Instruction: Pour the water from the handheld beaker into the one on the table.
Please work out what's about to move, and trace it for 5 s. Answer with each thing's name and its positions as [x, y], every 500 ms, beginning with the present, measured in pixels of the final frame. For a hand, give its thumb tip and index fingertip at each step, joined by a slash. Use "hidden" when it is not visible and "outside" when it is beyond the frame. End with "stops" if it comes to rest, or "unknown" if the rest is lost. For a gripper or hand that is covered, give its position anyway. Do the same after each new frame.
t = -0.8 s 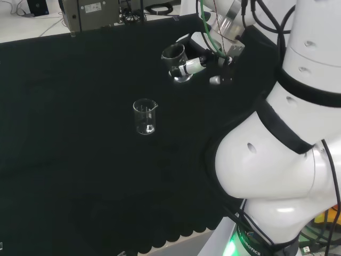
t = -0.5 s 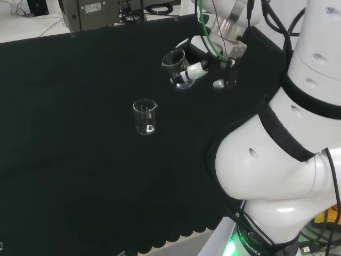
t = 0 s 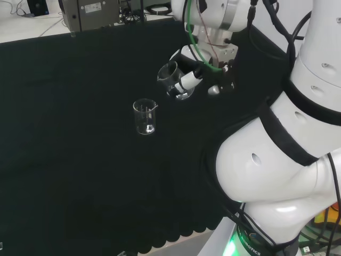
clear glass beaker: [176, 81] [163, 87] [158, 93] [169, 89] [168, 90] [168, 91] [167, 92] [166, 91] [164, 90] stops
robot hand: [170, 93]/[170, 61] [159, 100]/[154, 69] [155, 105]/[147, 76] [166, 101]/[158, 72] [166, 102]/[156, 73] [166, 103]/[154, 74] [166, 105]/[152, 76] [165, 104]/[152, 76] [164, 103]/[151, 76] stops

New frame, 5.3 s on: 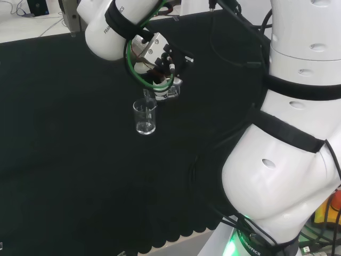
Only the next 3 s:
clear glass beaker: [161, 89] [160, 90] [159, 91] [159, 89] [159, 87] [160, 85] [161, 82]
robot hand: [162, 102]/[148, 76] [161, 103]/[146, 78] [161, 105]/[145, 80] [160, 103]/[145, 77] [159, 101]/[145, 74] [159, 98]/[147, 71] [159, 95]/[149, 66]

